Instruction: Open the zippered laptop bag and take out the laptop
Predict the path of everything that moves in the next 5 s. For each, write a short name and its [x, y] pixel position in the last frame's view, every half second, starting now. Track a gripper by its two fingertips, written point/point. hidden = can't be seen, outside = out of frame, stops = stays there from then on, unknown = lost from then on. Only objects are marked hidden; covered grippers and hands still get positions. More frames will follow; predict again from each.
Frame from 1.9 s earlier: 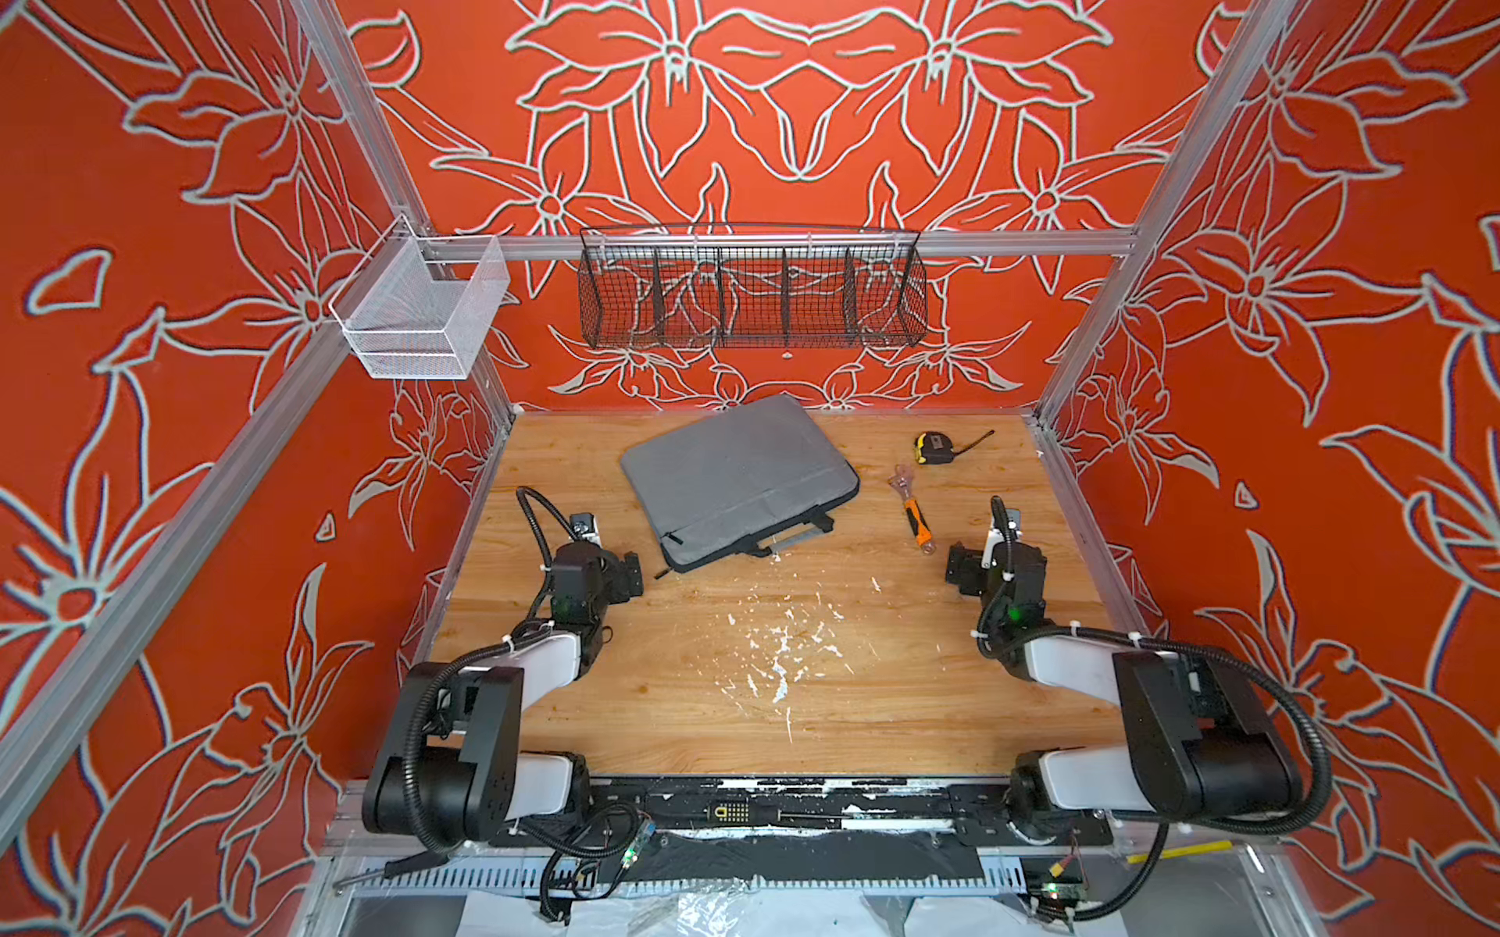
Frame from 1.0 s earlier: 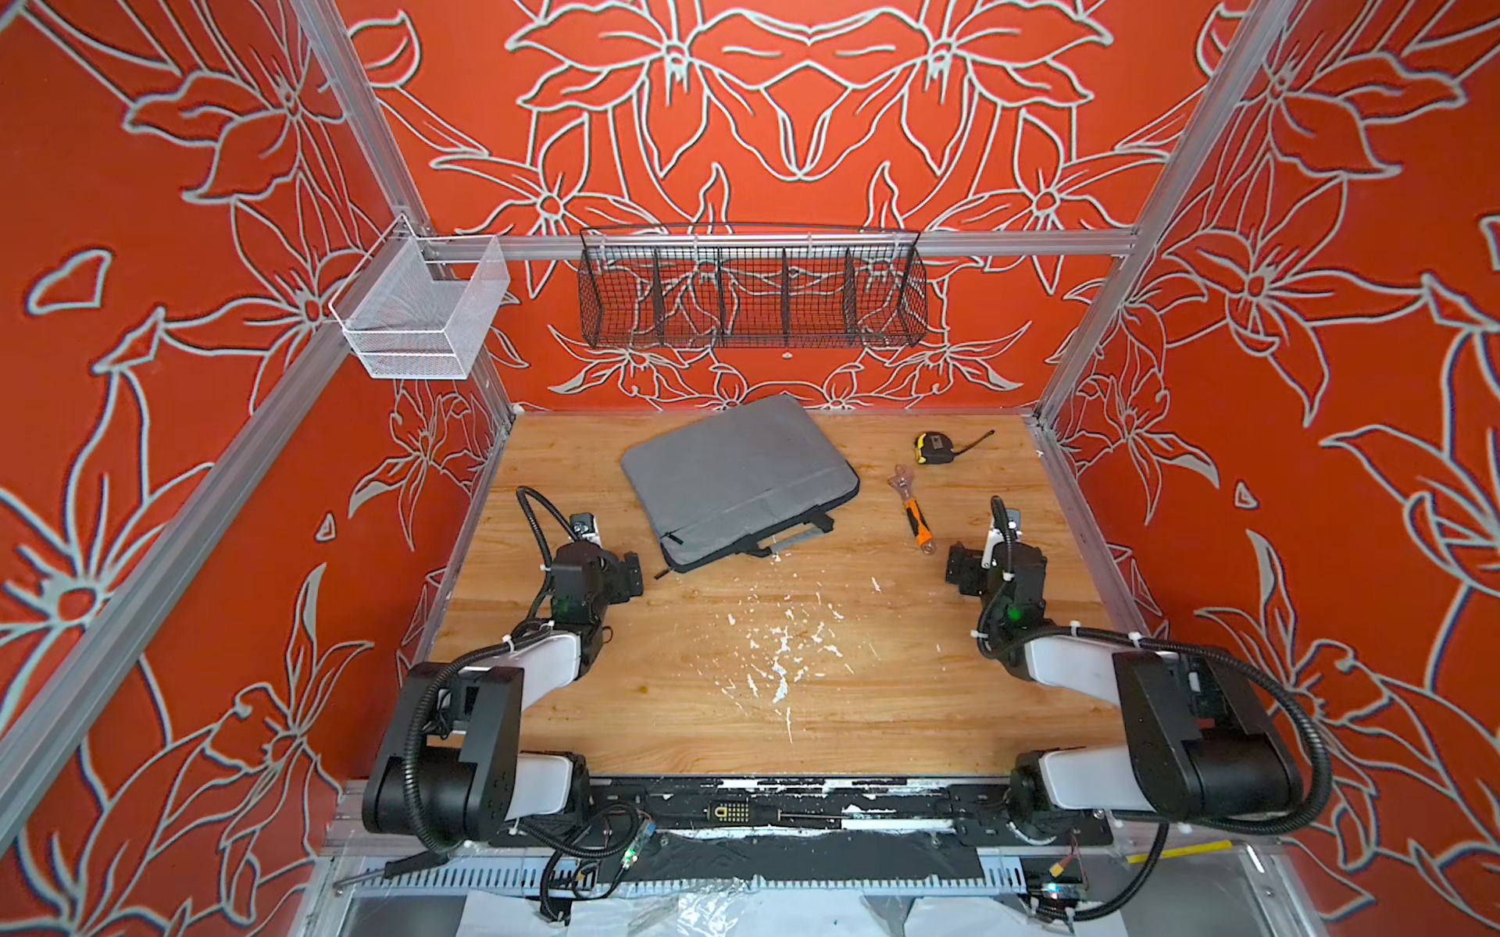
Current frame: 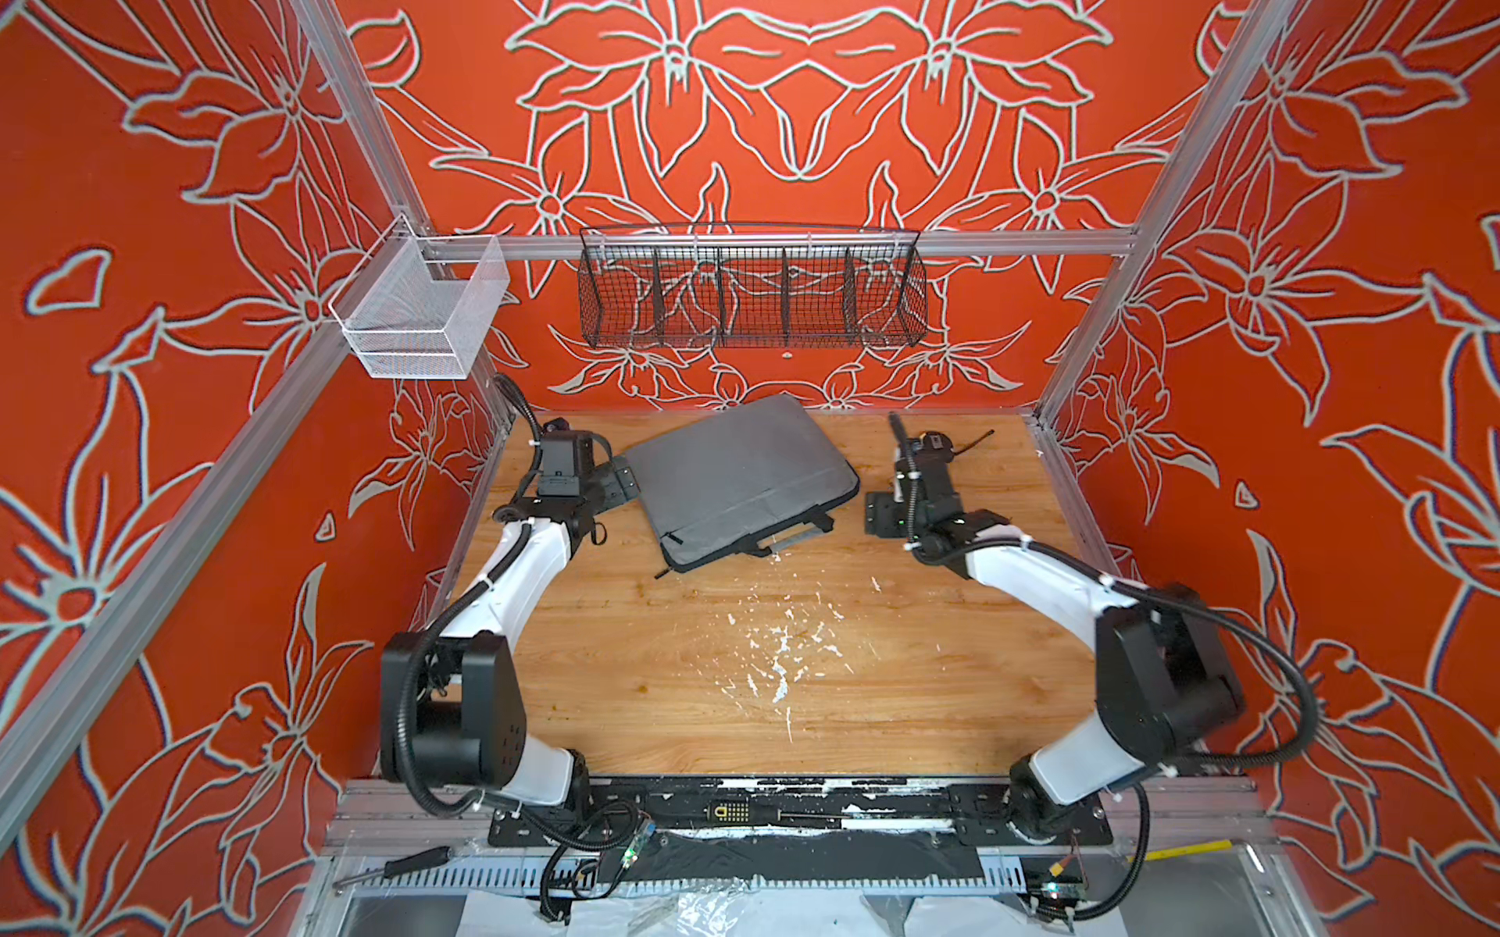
grey zippered laptop bag: [738, 478] [738, 478] [738, 478] [739, 489] [742, 543] stops
left gripper: [626, 466]/[637, 492] [642, 446]/[632, 476] [660, 440]/[634, 472] [679, 467]/[646, 497] [688, 516]/[643, 544] [653, 553]/[631, 579] [663, 585]/[639, 611] [685, 600]/[661, 623] [680, 536]/[649, 563] [672, 464]/[638, 493] [669, 459]/[639, 487]
right gripper: [870, 501]/[870, 527] [815, 512]/[820, 531] [764, 531]/[775, 549] [726, 569]/[743, 593] [689, 627]/[706, 653] [747, 631]/[762, 657] [766, 624]/[777, 651] [781, 607]/[791, 631] [794, 585]/[803, 606] [800, 565]/[809, 586] [803, 550]/[813, 570]

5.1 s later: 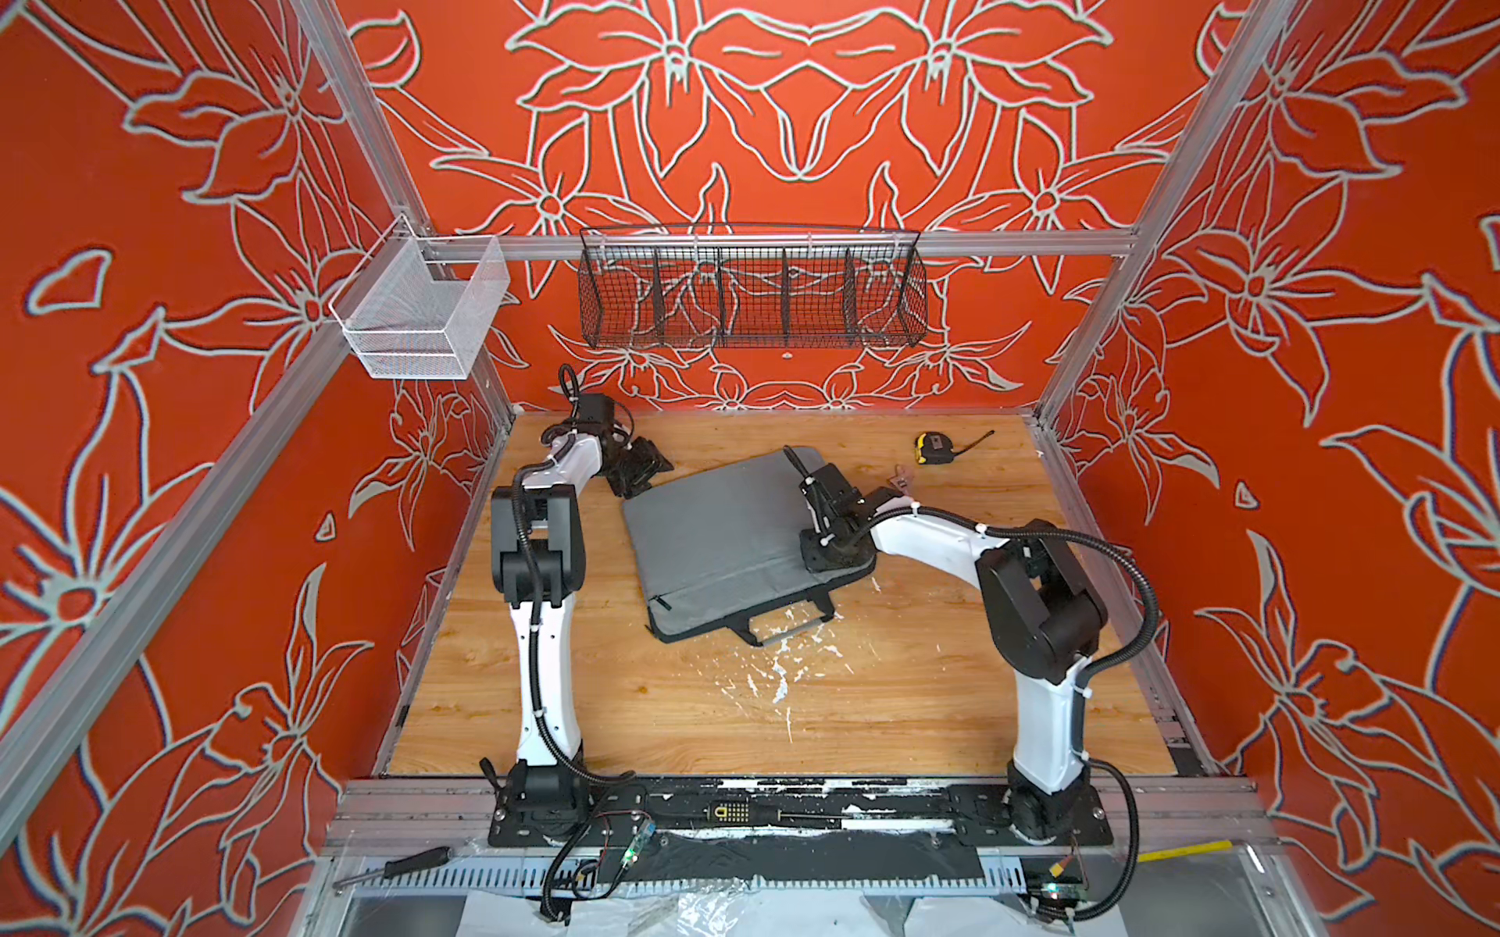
grey zippered laptop bag: [741, 541] [739, 555] [748, 558] [752, 558] [733, 549] [708, 554] stops
left gripper: [668, 464]/[637, 492] [662, 534]/[632, 564] [663, 559]/[634, 585] [691, 589]/[656, 612] [694, 605]/[660, 627] [679, 614]/[650, 635] [690, 620]/[662, 641] [704, 619]/[681, 644] stops
right gripper: [804, 548]/[813, 567] [784, 515]/[794, 536] [805, 554]/[815, 575] [826, 583]/[834, 604] [800, 572]/[809, 593] [778, 591]/[785, 612] [740, 644]/[751, 659] [717, 654]/[727, 670] [714, 652]/[724, 667] [710, 649]/[717, 664] [703, 643]/[710, 656]

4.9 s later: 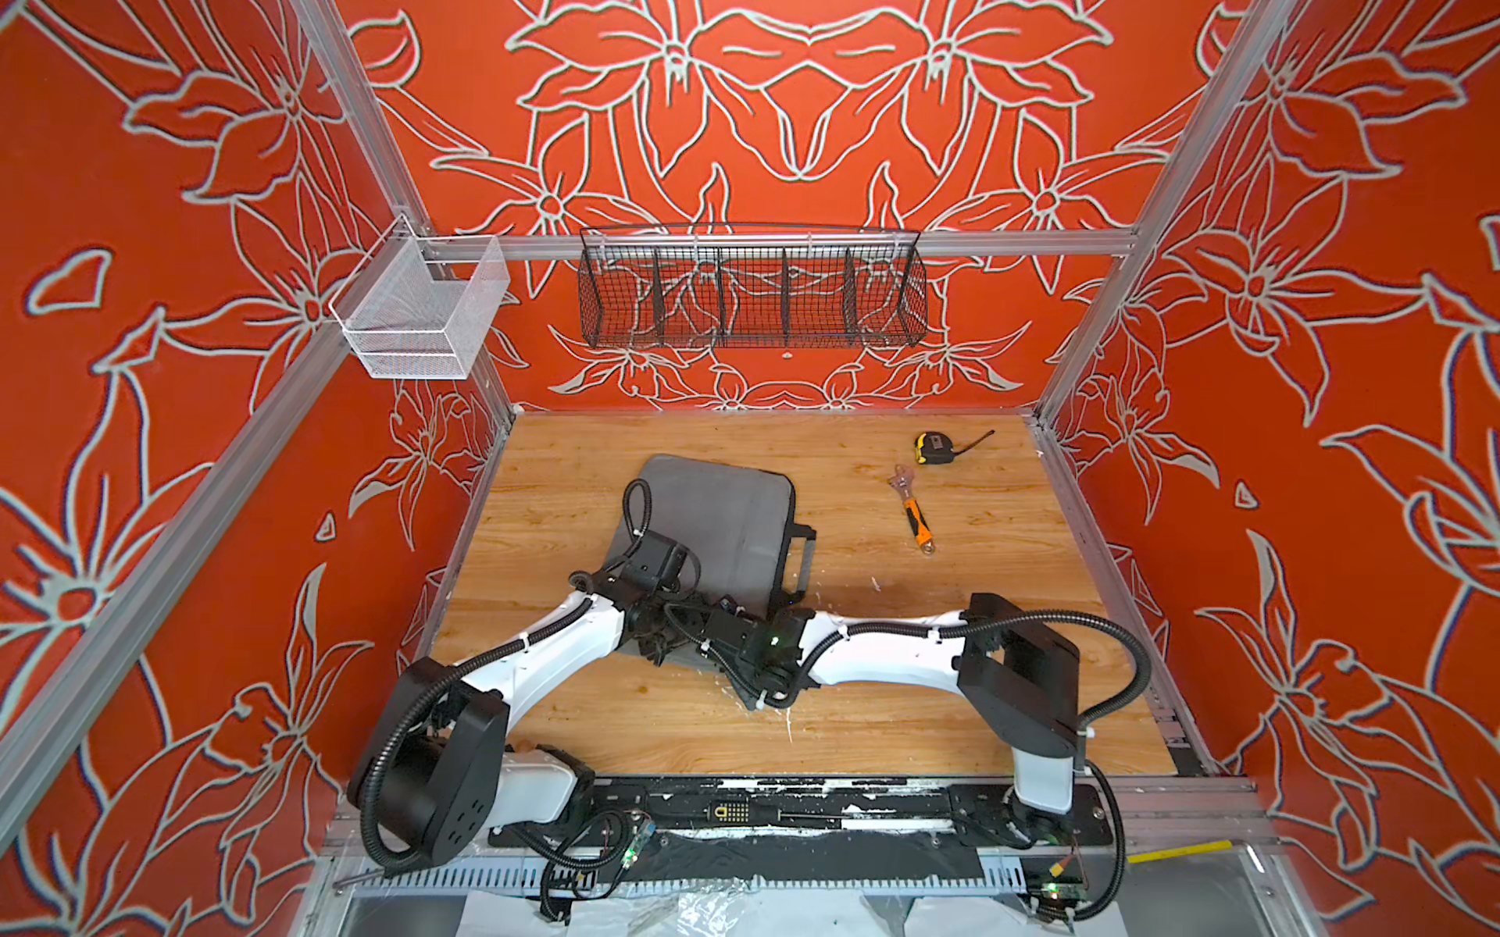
left gripper: [708, 618]/[687, 644] [708, 618]/[687, 644] [717, 618]/[696, 642] [724, 618]/[702, 640] [727, 618]/[703, 640] [725, 631]/[706, 652] [740, 645]/[725, 667] [778, 640]/[764, 664] stops
right gripper: [701, 642]/[708, 656] [710, 647]/[717, 658] [727, 647]/[734, 658] [745, 651]/[752, 663] [758, 656]/[763, 668] [766, 659]/[772, 671] [780, 664]/[786, 675] [798, 670]/[803, 679] [814, 668]/[819, 677] [805, 668]/[809, 677] [800, 666]/[805, 675]

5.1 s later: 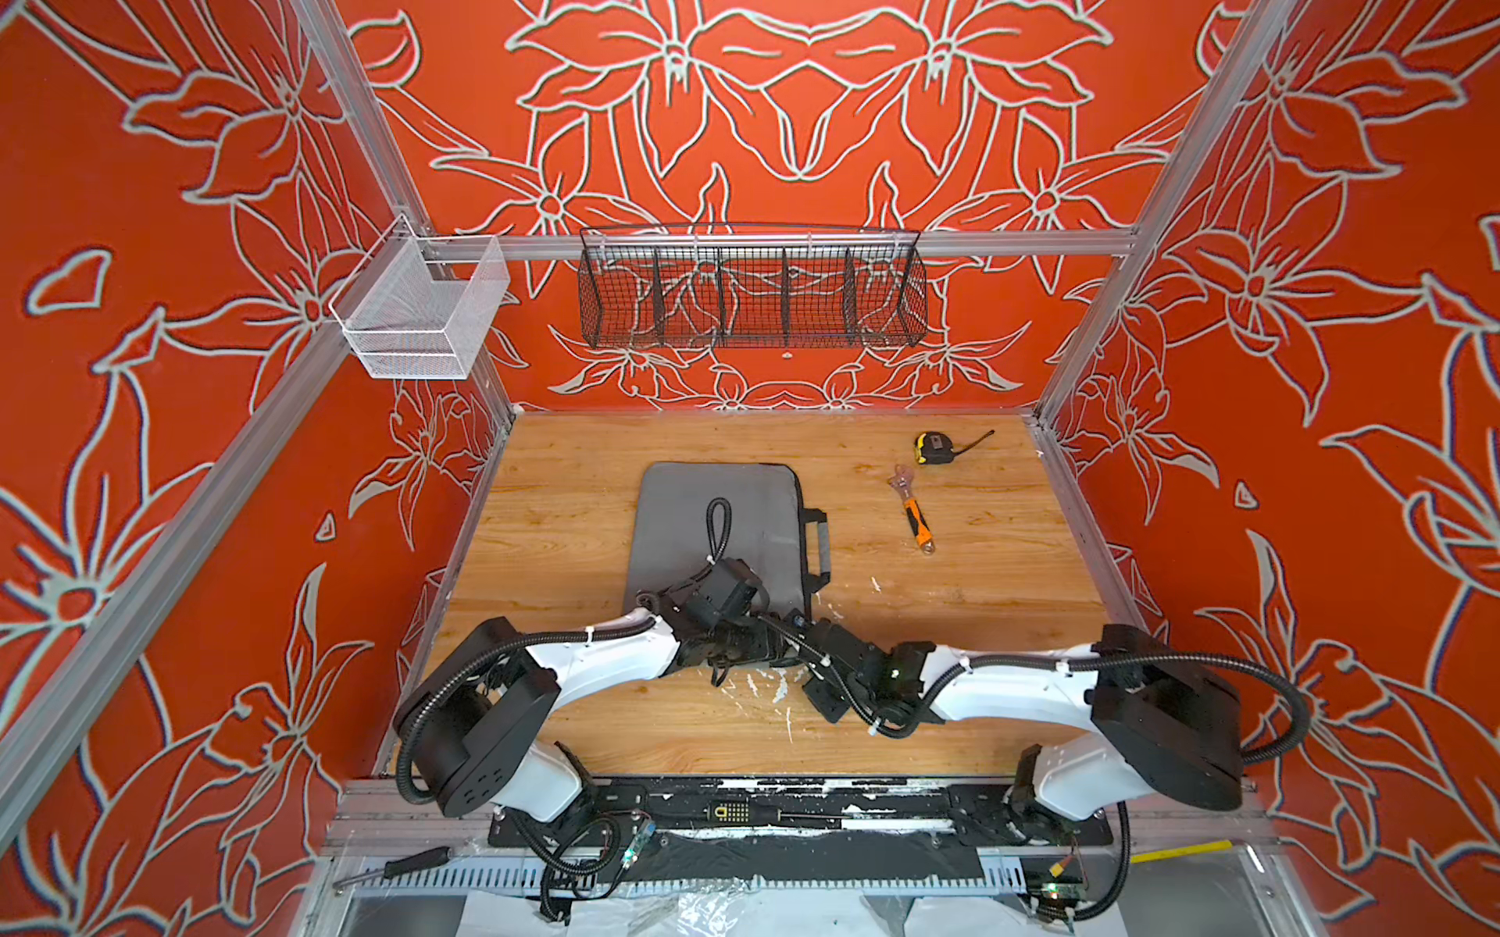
left gripper: [783, 637]/[769, 661] [783, 639]/[769, 663] [775, 644]/[761, 667] [765, 650]/[751, 674] [767, 677]/[757, 695] [791, 688]/[783, 701] [809, 686]/[802, 698] [792, 682]/[785, 696] stops
right gripper: [799, 665]/[804, 675] [810, 667]/[814, 677] [793, 668]/[797, 677] [796, 670]/[801, 679] [800, 670]/[805, 679] [812, 670]/[817, 679] stops

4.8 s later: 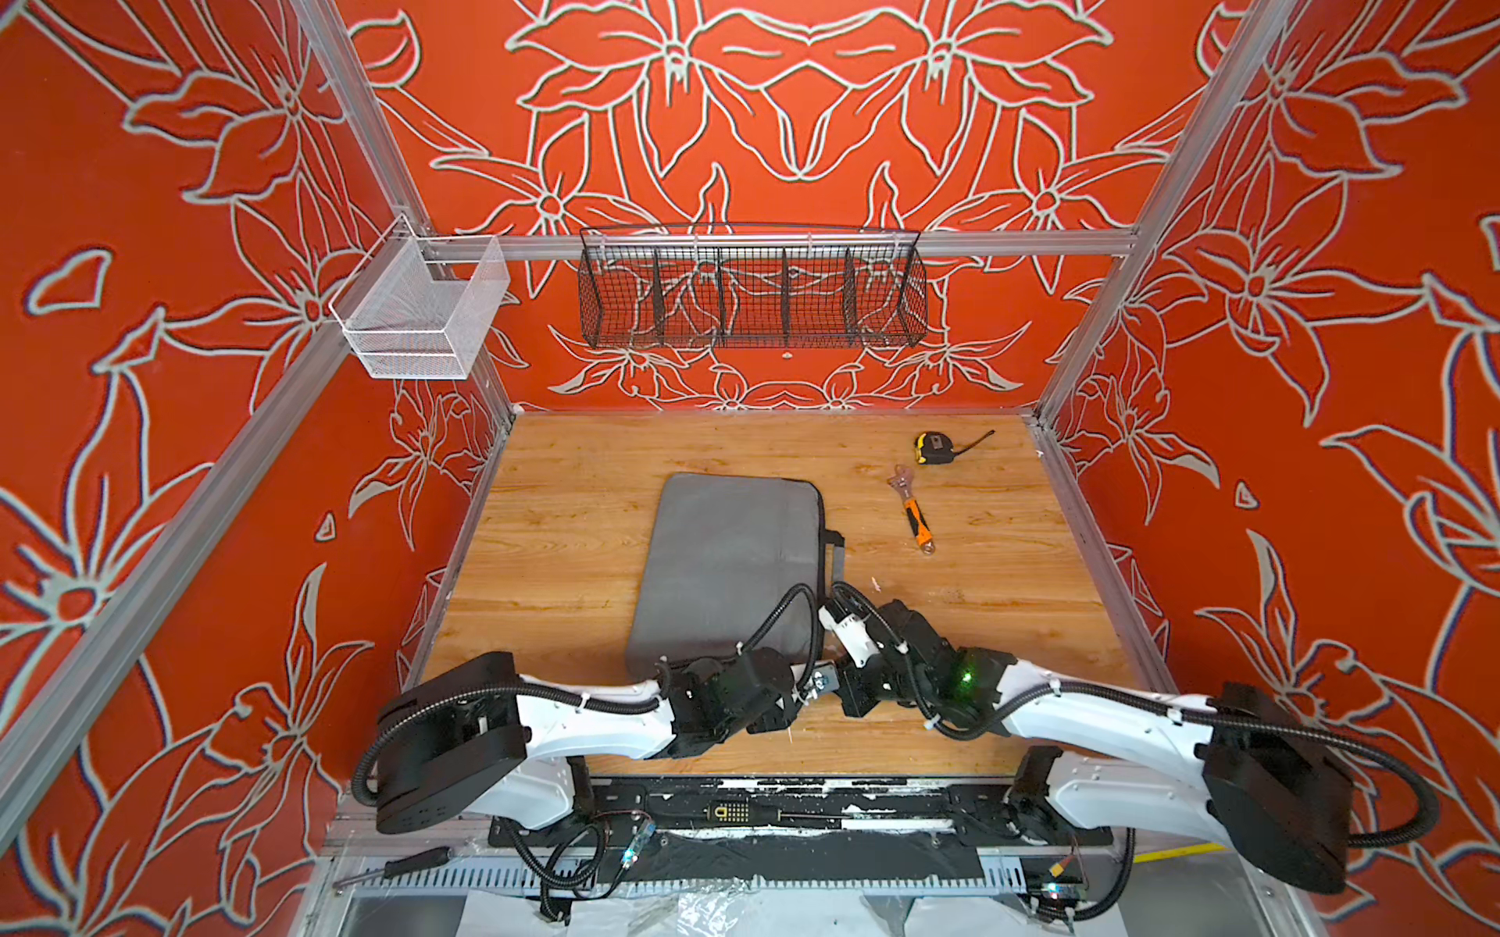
grey zippered laptop bag: [729, 576] [723, 580] [724, 584] [723, 587] [728, 588] [731, 588] [728, 588] [727, 588] [728, 593] [721, 602] [713, 610]
left gripper: [804, 679]/[797, 693] [784, 685]/[777, 699] [776, 686]/[769, 700] [767, 691]/[760, 705] [777, 692]/[770, 706] [811, 681]/[804, 696] [831, 670]/[824, 686] [837, 664]/[830, 680] [821, 662]/[816, 676] [788, 661]/[784, 673] [773, 656]/[768, 666]
right gripper: [832, 675]/[837, 684] [815, 665]/[820, 673] [814, 659]/[819, 667] [817, 645]/[822, 652] [824, 627]/[829, 634] [827, 631]/[832, 638] [825, 642]/[830, 649] [827, 642]/[832, 649] [826, 633]/[831, 640] [821, 618]/[826, 625] [808, 617]/[813, 624]

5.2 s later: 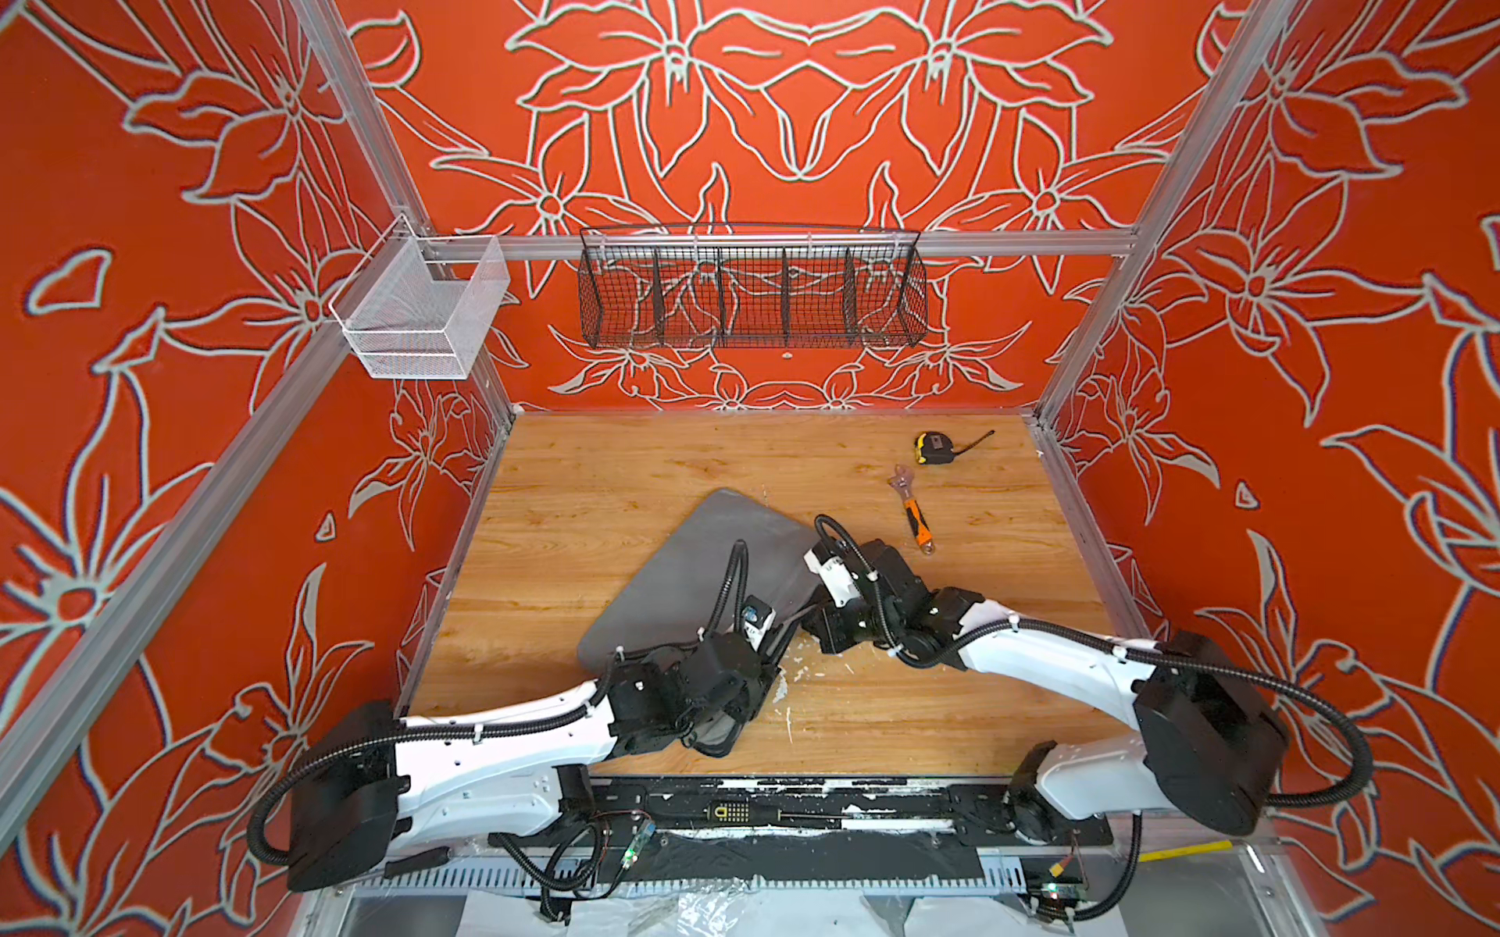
left gripper: [769, 654]/[764, 663] [786, 637]/[781, 646] [790, 632]/[785, 642] [778, 639]/[773, 648] [770, 643]/[766, 653] [761, 648]/[756, 657] [752, 651]/[748, 661] [746, 651]/[741, 661] [732, 658]/[728, 667] stops
right gripper: [802, 618]/[806, 625] [798, 622]/[803, 629] [806, 616]/[811, 623] [813, 593]/[817, 600] [812, 582]/[817, 589] [815, 576]/[820, 583] [818, 570]/[823, 577] [831, 554]/[836, 561] [836, 542]/[841, 549] [829, 531]/[834, 538] [828, 521]/[832, 528]

